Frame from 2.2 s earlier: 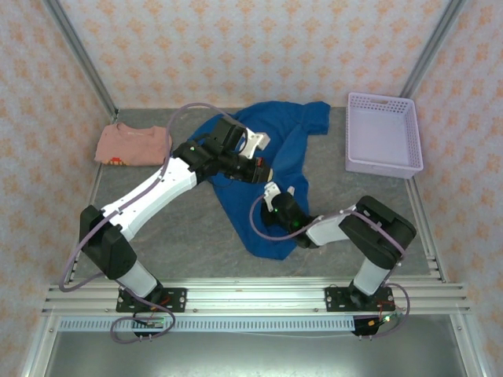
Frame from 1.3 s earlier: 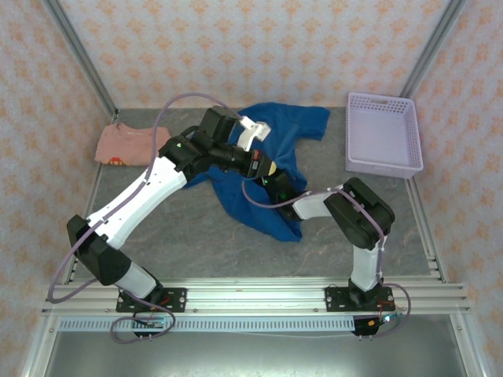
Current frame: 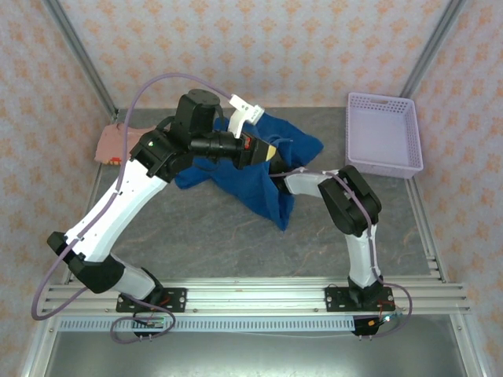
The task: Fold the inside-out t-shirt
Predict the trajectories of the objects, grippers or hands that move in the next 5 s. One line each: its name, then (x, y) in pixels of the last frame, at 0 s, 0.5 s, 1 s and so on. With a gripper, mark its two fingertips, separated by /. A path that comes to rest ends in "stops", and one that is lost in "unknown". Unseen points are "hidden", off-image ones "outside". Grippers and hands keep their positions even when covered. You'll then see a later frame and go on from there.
blue t-shirt: (251, 163) (243, 159) (238, 158) (243, 166) (249, 171) (251, 161) (263, 176) (240, 168) (232, 183) (232, 182) (237, 185)
robot's left gripper: (273, 150)/(273, 150) (272, 141)/(272, 141) (243, 119)/(243, 119) (178, 125)/(178, 125) (178, 156)/(178, 156) (187, 195)/(194, 193) (209, 150)/(231, 149) (212, 141)/(212, 141) (186, 166)/(195, 160) (182, 179)/(195, 172) (200, 173)/(218, 169)
robot's right gripper: (251, 167)/(267, 163) (242, 156)/(263, 149) (251, 160)/(259, 156) (265, 179)/(265, 179) (262, 159)/(262, 159) (266, 111)/(266, 111) (262, 122)/(262, 122) (271, 124)/(271, 124) (282, 86)/(282, 86) (235, 178)/(244, 176) (253, 161)/(254, 160)

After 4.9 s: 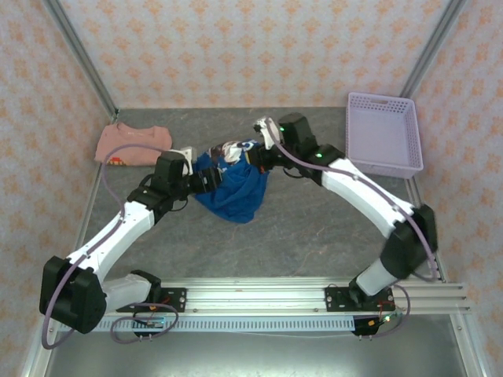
blue t-shirt: (233, 181) (252, 199) (253, 199) (253, 198) (248, 198) (246, 199) (251, 200) (253, 201) (249, 197) (250, 196) (253, 197)
robot's left gripper: (200, 179)/(218, 175) (206, 190)/(227, 186) (254, 192)/(276, 197) (242, 203)/(242, 203) (199, 213)/(199, 213) (210, 199)/(235, 206) (251, 193)/(251, 193) (254, 166)/(254, 166) (250, 167)/(250, 167) (196, 165)/(215, 163) (222, 195)/(240, 198)
robot's right gripper: (247, 155)/(248, 155) (272, 209)/(284, 204) (282, 191)/(296, 193) (280, 194)/(295, 196) (300, 183)/(300, 183) (286, 187)/(287, 187) (292, 179)/(292, 179) (291, 185)/(305, 182) (269, 198)/(273, 196) (269, 176)/(269, 176) (272, 184)/(272, 184)

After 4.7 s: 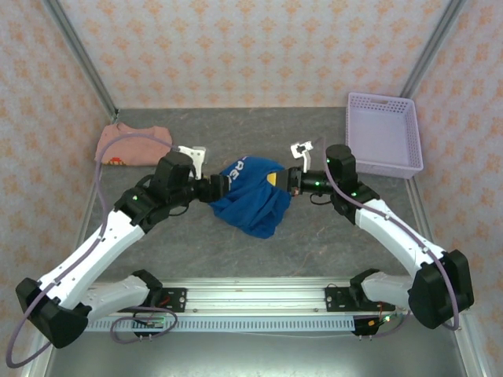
robot's left gripper: (208, 178)/(227, 180) (230, 195)/(249, 199) (244, 168)/(244, 168) (241, 152)/(241, 152) (238, 154)/(238, 154) (198, 144)/(198, 144) (218, 156)/(219, 155) (212, 174)/(229, 175) (252, 189)/(267, 197) (261, 182)/(276, 186) (256, 181)/(270, 174)
robot's right gripper: (269, 177)/(269, 177) (273, 185)/(273, 185) (298, 180)/(300, 180) (290, 186)/(304, 181) (256, 191)/(261, 188) (281, 188)/(281, 188) (288, 171)/(288, 171) (289, 161)/(289, 161) (289, 160)/(289, 160) (292, 165)/(292, 165) (291, 180)/(291, 180)

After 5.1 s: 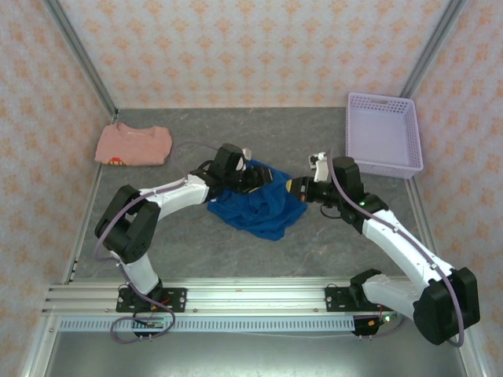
blue t-shirt: (258, 201) (251, 202) (251, 195) (250, 189) (253, 185) (259, 185) (260, 185) (259, 185) (261, 183) (266, 179) (271, 174)
robot's left gripper: (260, 184)/(271, 178) (245, 164)/(245, 164) (190, 180)/(190, 180) (191, 181)/(191, 181) (164, 98)/(164, 98) (185, 165)/(185, 165) (190, 200)/(190, 200) (183, 198)/(183, 198) (181, 189)/(181, 189) (177, 170)/(177, 170) (174, 166)/(174, 166)
robot's right gripper: (289, 184)/(289, 184) (264, 215)/(268, 213) (273, 179)/(287, 178) (278, 182)/(282, 182) (315, 99)/(315, 99) (298, 196)/(308, 195) (267, 184)/(284, 182) (282, 178)/(299, 176) (281, 181)/(287, 181) (304, 136)/(304, 136) (340, 141)/(340, 141)

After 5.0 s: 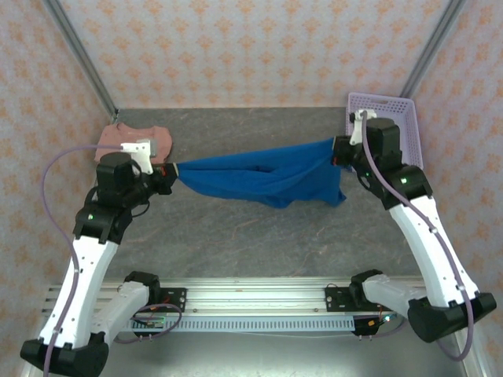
blue t-shirt: (271, 174) (273, 192) (274, 209) (273, 215) (273, 216) (273, 217) (275, 214) (276, 212) stops
robot's left gripper: (174, 165)/(174, 165) (193, 209)/(193, 209) (192, 204)/(192, 204) (185, 211)/(190, 209) (212, 203)/(230, 208) (244, 207)/(245, 207) (248, 196)/(248, 196) (246, 201)/(246, 201) (218, 195)/(224, 195) (224, 207)/(239, 210) (252, 204)/(252, 204)
robot's right gripper: (339, 140)/(340, 140) (307, 193)/(320, 191) (244, 235)/(256, 219) (261, 201)/(261, 201) (261, 199)/(261, 199) (265, 200)/(265, 200) (280, 194)/(290, 190) (261, 221)/(274, 215) (262, 206)/(262, 206) (260, 207)/(260, 207) (275, 206)/(275, 206)

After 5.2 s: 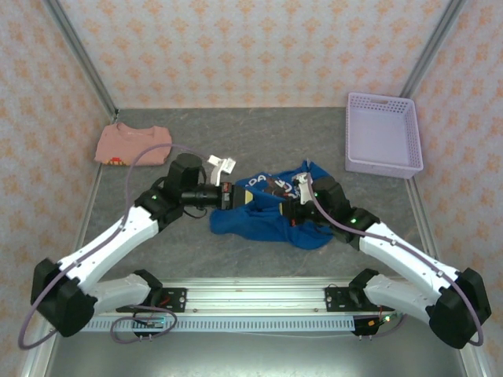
robot's left gripper: (251, 197)/(251, 197) (251, 199)/(251, 199) (250, 194)/(250, 194) (249, 195)/(249, 195) (223, 191)/(224, 191) (219, 202)/(232, 204) (244, 214)/(247, 214) (241, 197)/(241, 197) (243, 200)/(243, 200) (224, 192)/(231, 193) (207, 198)/(223, 203)
robot's right gripper: (281, 205)/(282, 205) (276, 213)/(282, 209) (264, 219)/(271, 215) (252, 207)/(255, 207) (261, 195)/(261, 195) (258, 203)/(258, 203) (259, 204)/(259, 204) (271, 207)/(276, 205) (260, 210)/(268, 203) (254, 203)/(254, 203) (251, 194)/(251, 194)

